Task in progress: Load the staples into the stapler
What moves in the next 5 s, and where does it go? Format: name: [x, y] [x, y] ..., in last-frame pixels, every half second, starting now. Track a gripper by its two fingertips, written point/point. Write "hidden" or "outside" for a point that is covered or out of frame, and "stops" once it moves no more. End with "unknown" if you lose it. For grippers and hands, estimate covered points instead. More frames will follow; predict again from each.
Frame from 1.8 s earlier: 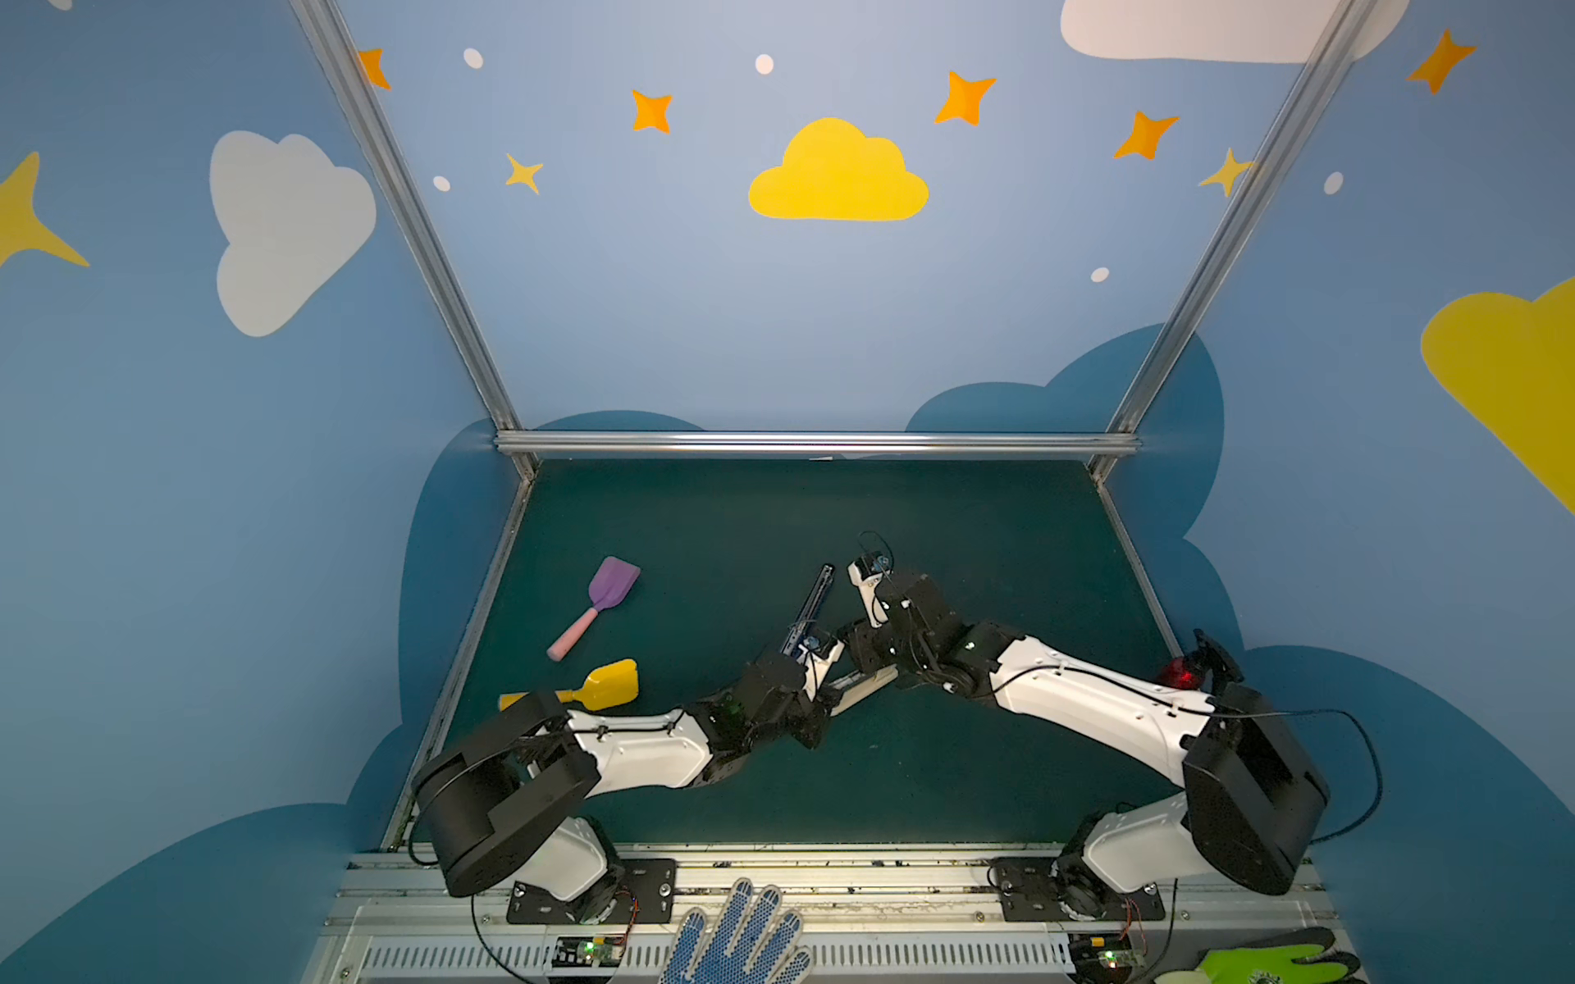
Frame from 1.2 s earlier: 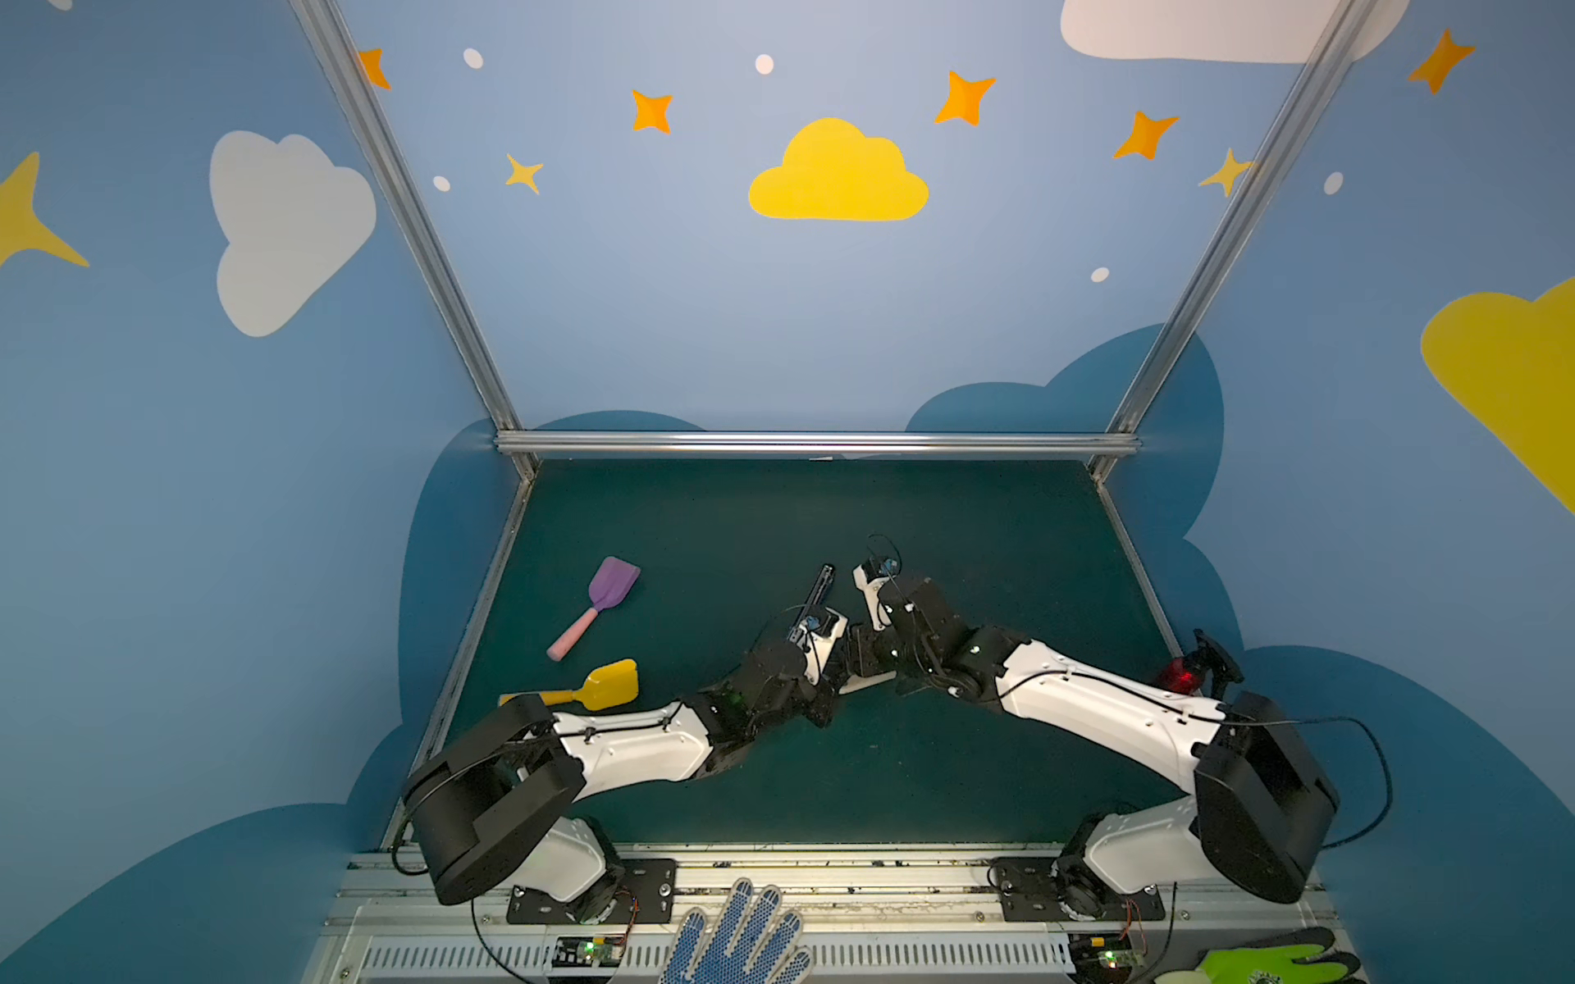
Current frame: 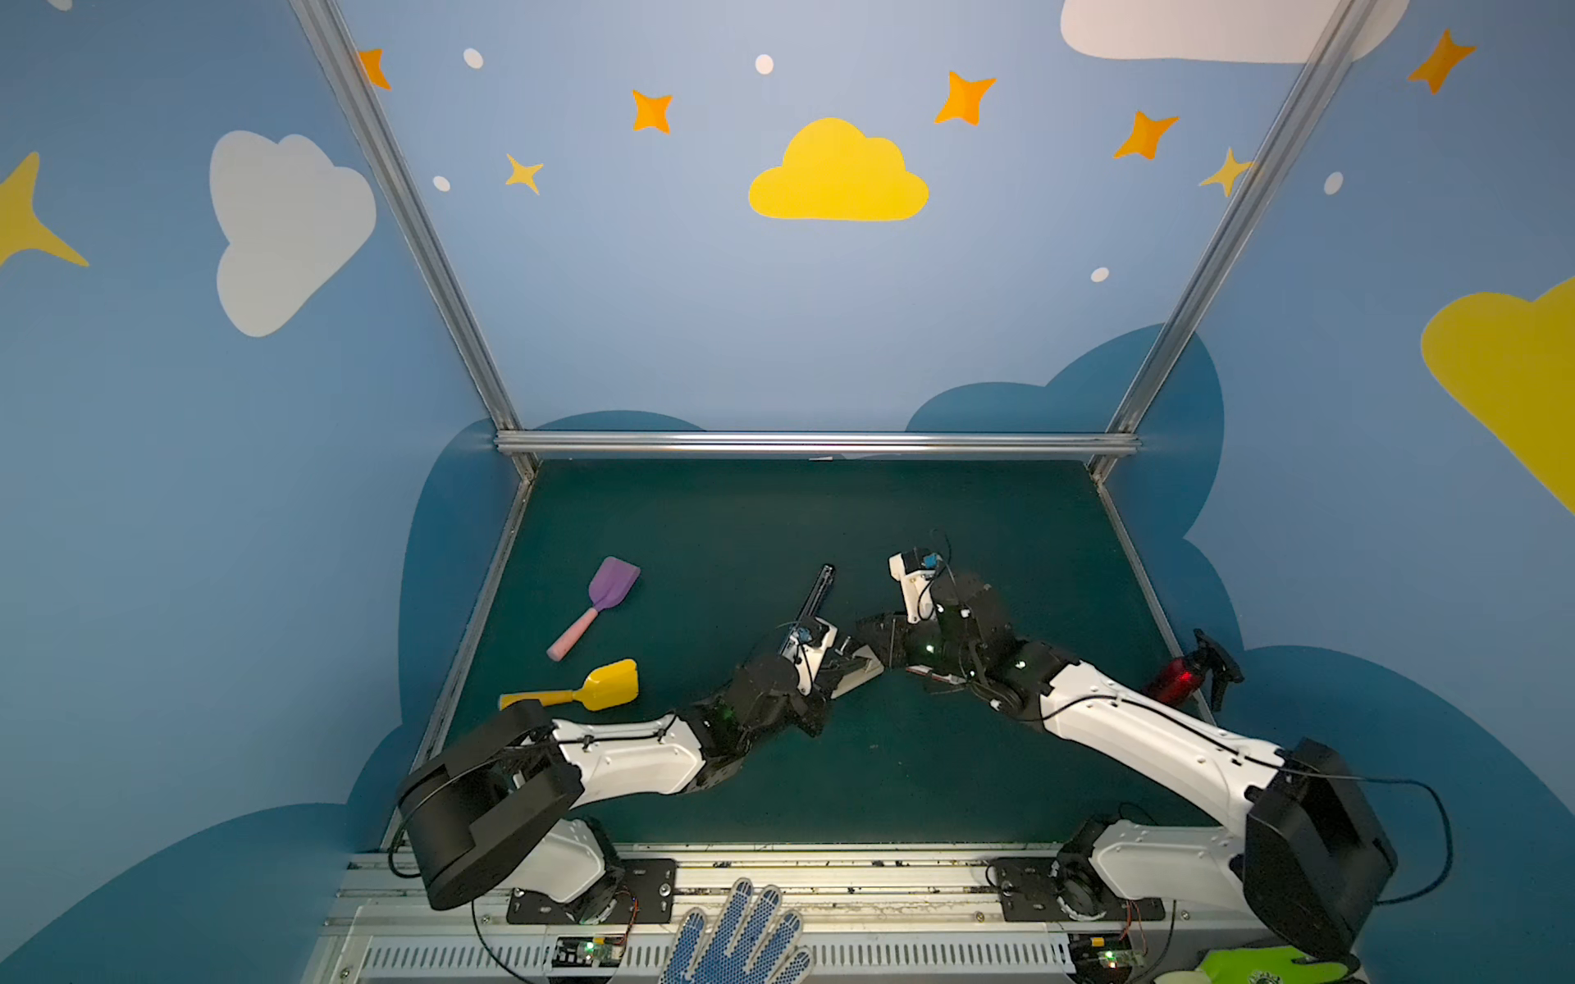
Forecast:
small grey stapler: [851, 674] [853, 671] [856, 667] [860, 663] [861, 661] [863, 658] [869, 636] [876, 604] stops
left gripper: [832, 676]/[847, 691] [832, 682]/[848, 695] [834, 682]/[851, 694] [838, 678]/[856, 690] [842, 675]/[861, 686] [845, 673]/[867, 683] [852, 647]/[875, 655] [857, 612]/[881, 617] [842, 609]/[867, 612] [813, 647]/[830, 659] [803, 674]/[813, 692]
right gripper: [856, 630]/[864, 654] [868, 631]/[877, 651] [888, 631]/[896, 648] [905, 631]/[913, 648] [911, 635]/[919, 652] [916, 638]/[925, 655] [922, 643]/[932, 660] [928, 648]/[938, 665] [933, 654]/[943, 673] [953, 646]/[961, 666] [969, 645]/[980, 660]

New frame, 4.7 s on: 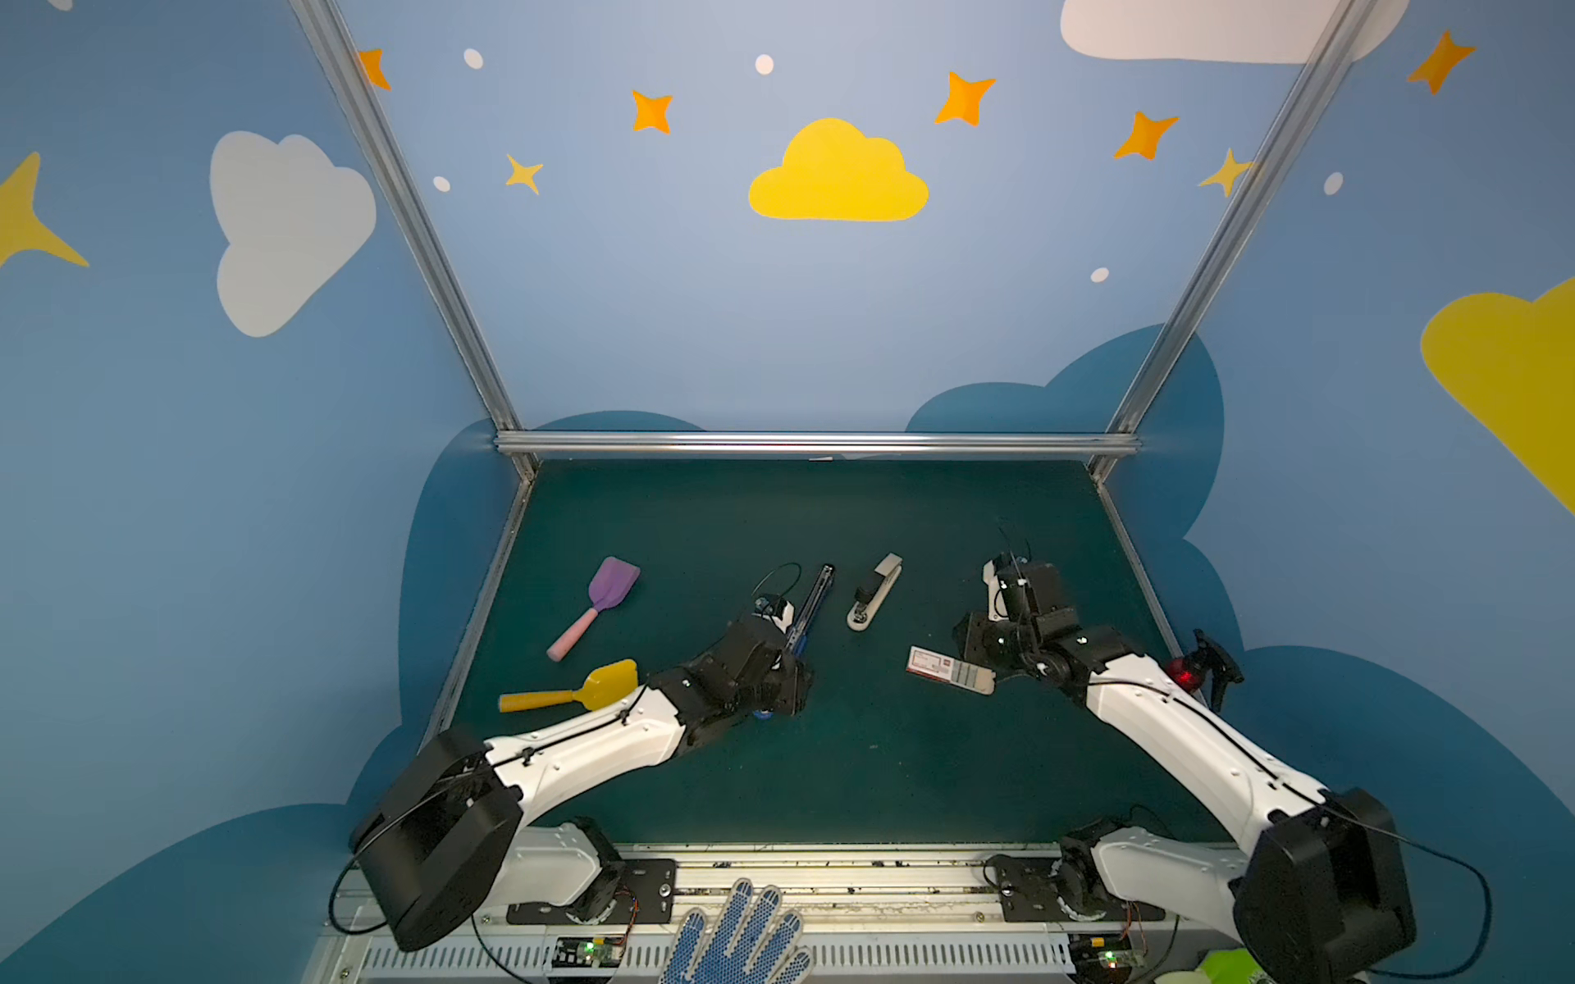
silver staple strip: [979, 681] [979, 681] [979, 681] [979, 681] [980, 682] [981, 683] [982, 684] [978, 674] [945, 636] [904, 592] [881, 591]
left gripper: [797, 674]/[810, 691] [807, 674]/[816, 693] [807, 676]/[815, 696] [807, 676]/[815, 696] [807, 677]/[814, 697] [806, 678]/[813, 698] [805, 679]/[812, 699] [805, 679]/[812, 699] [809, 661]/[812, 677] [825, 633]/[828, 644] [837, 618]/[838, 631]
right gripper: [965, 640]/[972, 659] [973, 649]/[986, 661] [972, 669]/[987, 679] [974, 669]/[987, 679] [975, 670]/[987, 680] [976, 673]/[988, 682] [977, 676]/[989, 684] [973, 666]/[983, 674] [944, 637]/[948, 644] [906, 594]/[907, 602] [883, 594]/[883, 601]

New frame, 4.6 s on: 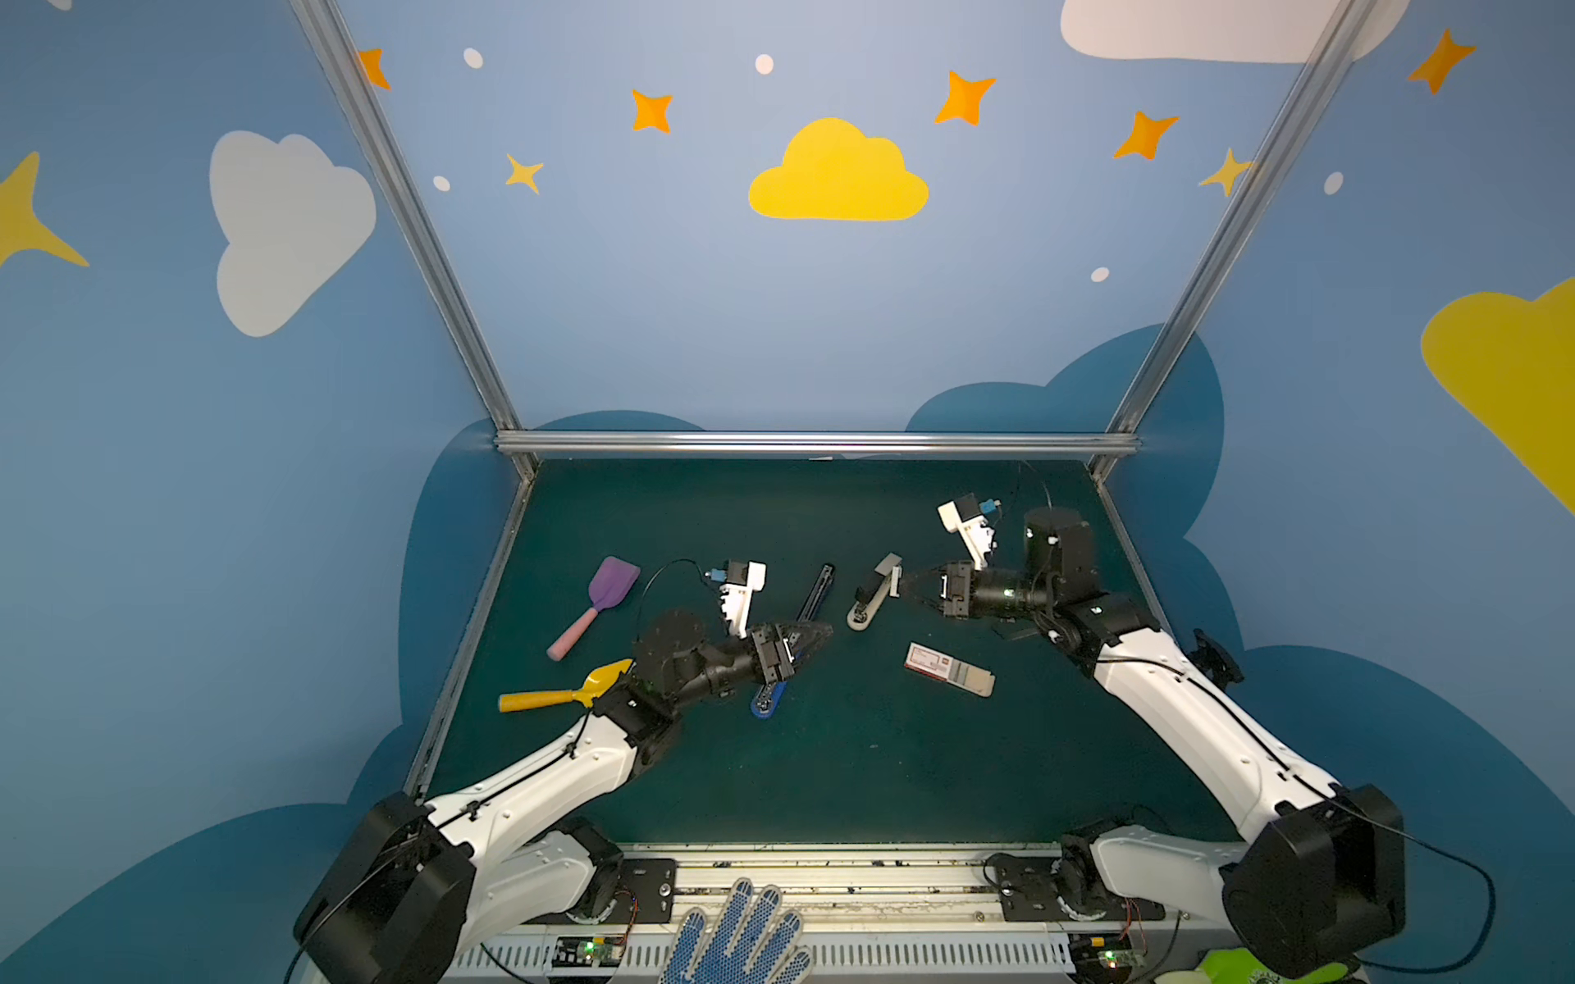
silver staple strip: [896, 583] [877, 593] [858, 603] [854, 605] [854, 601] [856, 602] [856, 610] [855, 622] [854, 633] stops
left gripper: [829, 627]/[832, 637] [839, 616]/[840, 629] [849, 605]/[848, 621] stops
right gripper: [898, 585]/[898, 593] [879, 596]/[879, 603] [860, 606]/[860, 613] [856, 608]/[856, 615] [856, 606]/[856, 613] [858, 605]/[858, 614] [858, 611]/[858, 621] [857, 620]/[857, 630] stops

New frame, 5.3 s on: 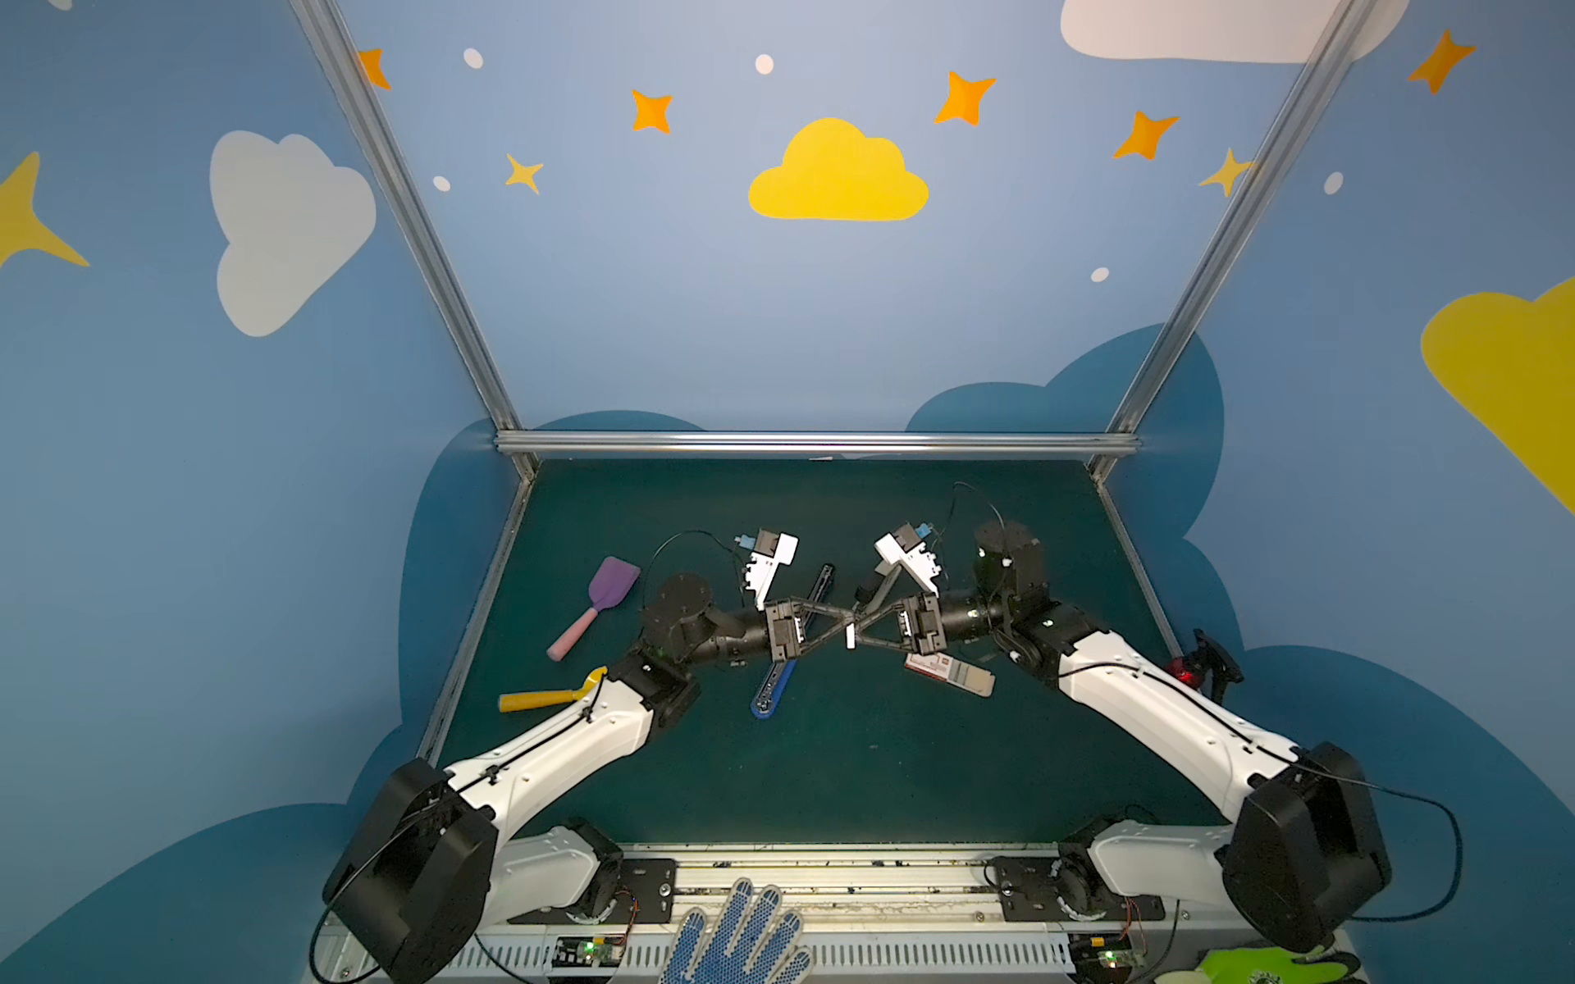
silver staple strip: [849, 635] [839, 632] hidden hidden hidden hidden hidden hidden hidden [795, 635] [795, 635]
left gripper: [851, 613]/[851, 620] [842, 615]/[842, 622] [808, 619]/[812, 624] [796, 624]/[803, 628] [797, 630]/[805, 633] [796, 635]/[805, 637] [795, 640]/[806, 643] [787, 657]/[802, 662] [755, 689]/[764, 699] [733, 713]/[738, 726] [725, 722]/[730, 735]
right gripper: [854, 625]/[854, 640] [871, 615]/[871, 625] [880, 640]/[882, 648] [882, 655]/[884, 663] [881, 659]/[883, 667] [881, 659]/[883, 667] [881, 659]/[883, 667] [881, 657]/[883, 664] [849, 623]/[854, 632] [815, 607]/[822, 615] [787, 613]/[795, 617]

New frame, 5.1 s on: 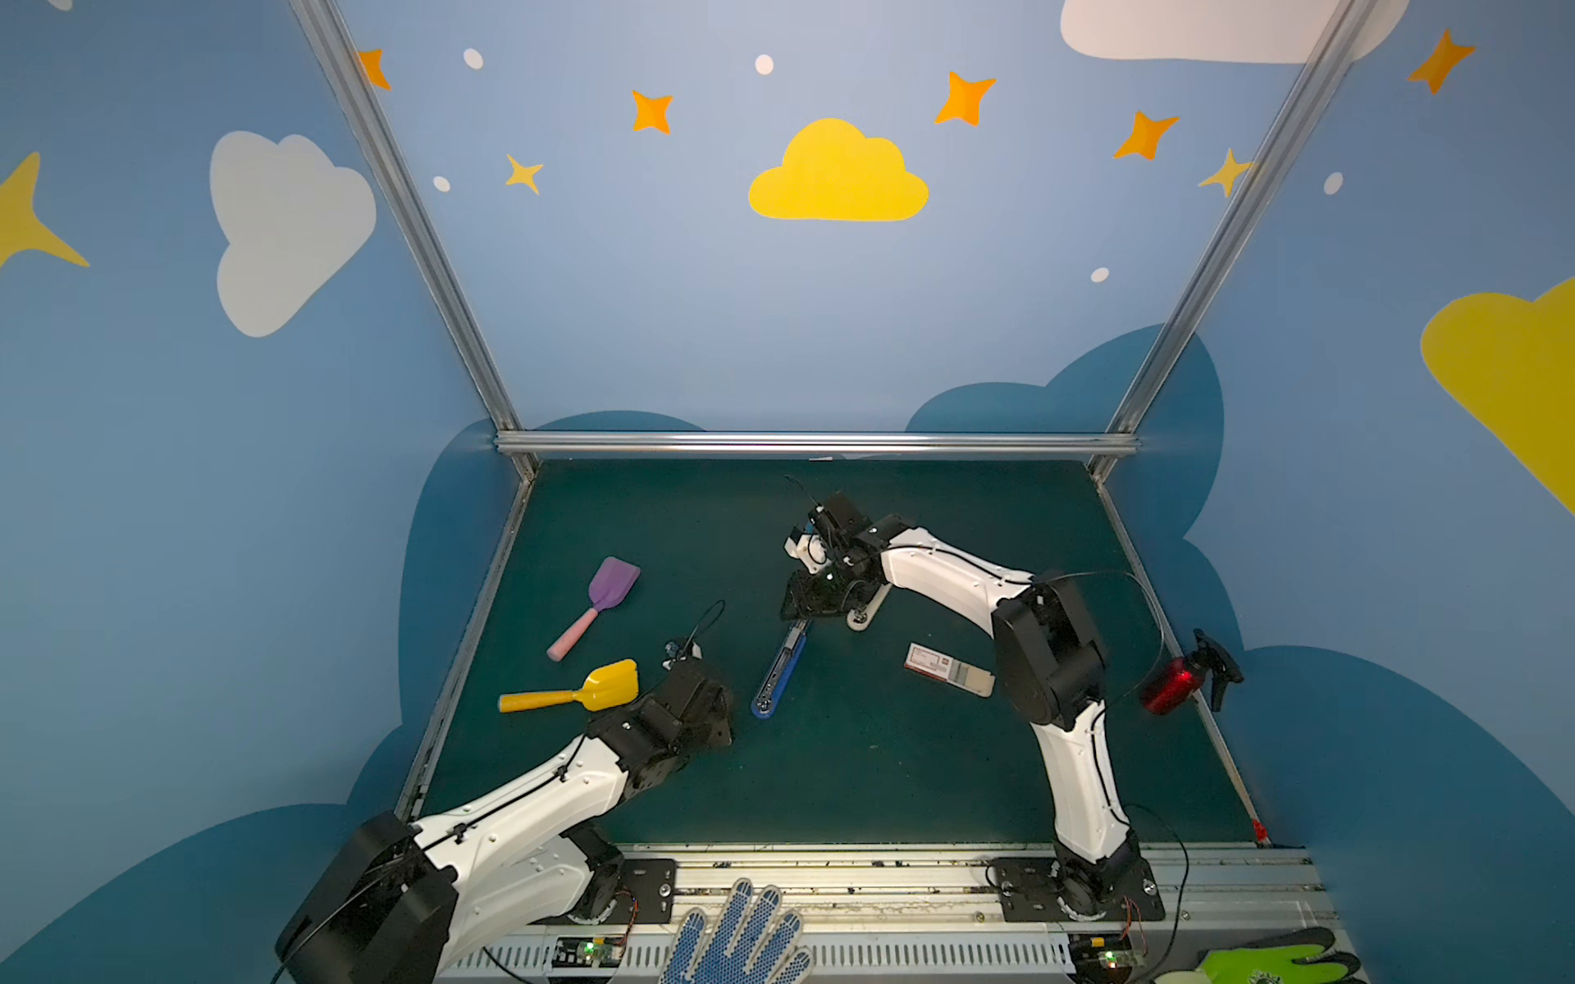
long blue stapler: [792, 642] [792, 642] [792, 642] [792, 642] [792, 642] [792, 642] [794, 643] [795, 644] [773, 656] [760, 665] [757, 672]
left gripper: [724, 723]/[728, 736] [719, 726]/[724, 738] [716, 726]/[721, 738] [719, 723]/[724, 736] [723, 722]/[728, 735] [746, 701]/[748, 721] [756, 691]/[769, 706] [766, 681]/[791, 692] [746, 697]/[773, 707] [733, 699]/[758, 707] [737, 687]/[762, 694]
right gripper: [785, 613]/[792, 617] [780, 620]/[787, 625] [778, 627]/[785, 632] [775, 637]/[783, 642] [774, 644]/[781, 649] [778, 642]/[785, 649] [813, 631]/[821, 640] [849, 620]/[857, 632] [851, 614]/[858, 628] [851, 609]/[858, 623] [842, 586]/[850, 603]

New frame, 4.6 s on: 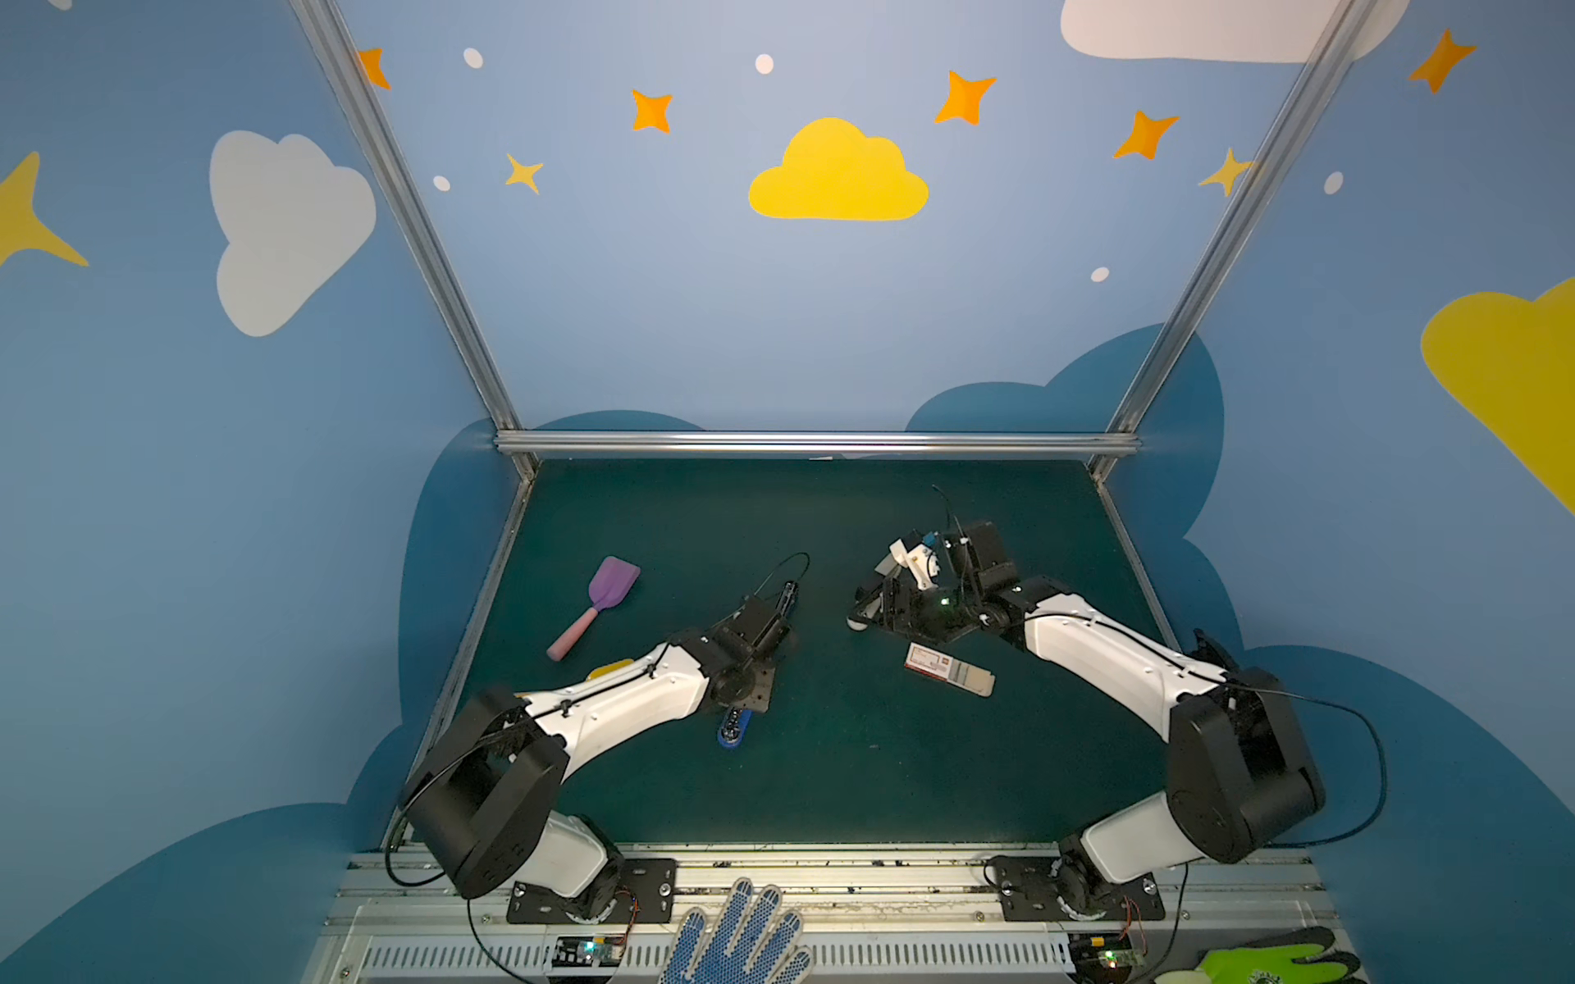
long blue stapler: [758, 667] [757, 673] [756, 680] [757, 682] [758, 676] [759, 662] [765, 614] [760, 594] stops
left gripper: [731, 699]/[756, 706] [739, 684]/[763, 691] [746, 670]/[771, 676] [751, 663]/[774, 668] [750, 663]/[772, 667] [746, 662]/[768, 668] [733, 676]/[756, 684] [713, 668]/[734, 682] [704, 625]/[720, 645] [707, 616]/[717, 638] [701, 620]/[709, 639]
right gripper: [851, 608]/[859, 622] [839, 580]/[848, 598] [827, 553]/[836, 573] [805, 547]/[816, 570] [779, 567]/[792, 589] [777, 569]/[788, 586] [797, 551]/[805, 566] [810, 536]/[817, 551] stops

